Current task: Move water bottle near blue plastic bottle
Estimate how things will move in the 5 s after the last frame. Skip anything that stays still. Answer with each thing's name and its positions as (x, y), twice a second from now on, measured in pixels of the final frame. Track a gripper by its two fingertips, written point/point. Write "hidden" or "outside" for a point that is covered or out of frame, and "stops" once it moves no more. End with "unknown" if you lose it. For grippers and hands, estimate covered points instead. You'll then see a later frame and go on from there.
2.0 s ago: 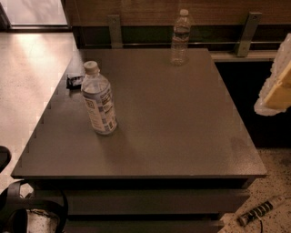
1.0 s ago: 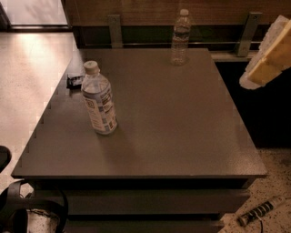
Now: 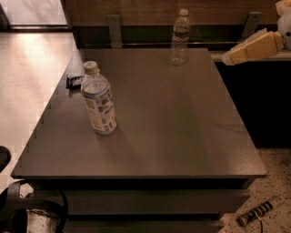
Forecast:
clear water bottle: (181, 39) (181, 39) (181, 39) (181, 39) (181, 39) (181, 39) (181, 39) (181, 39) (181, 39) (178, 39) (175, 40)
robot gripper: (225, 60)/(278, 8) (222, 32)/(255, 0) (220, 22)/(243, 0) (203, 25)/(219, 5) (190, 27)/(202, 14) (180, 30)/(191, 21) (173, 36)/(183, 25) (169, 38)/(178, 26) (164, 40)/(174, 27) (166, 38)/(172, 30) (166, 37)/(171, 31)

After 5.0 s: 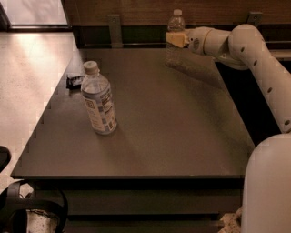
clear water bottle: (175, 40) (178, 36) (188, 29) (195, 28) (190, 38) (177, 57) (169, 72) (157, 86) (148, 96) (145, 98) (143, 98)
robot gripper: (166, 37)/(171, 31) (169, 34)/(174, 28) (179, 27)/(184, 21) (184, 27)/(189, 20) (179, 38)/(185, 30) (166, 59)/(171, 49) (158, 76)/(163, 63) (148, 90)/(152, 76) (139, 100)/(142, 84) (135, 102)/(139, 86) (134, 102)/(138, 86)

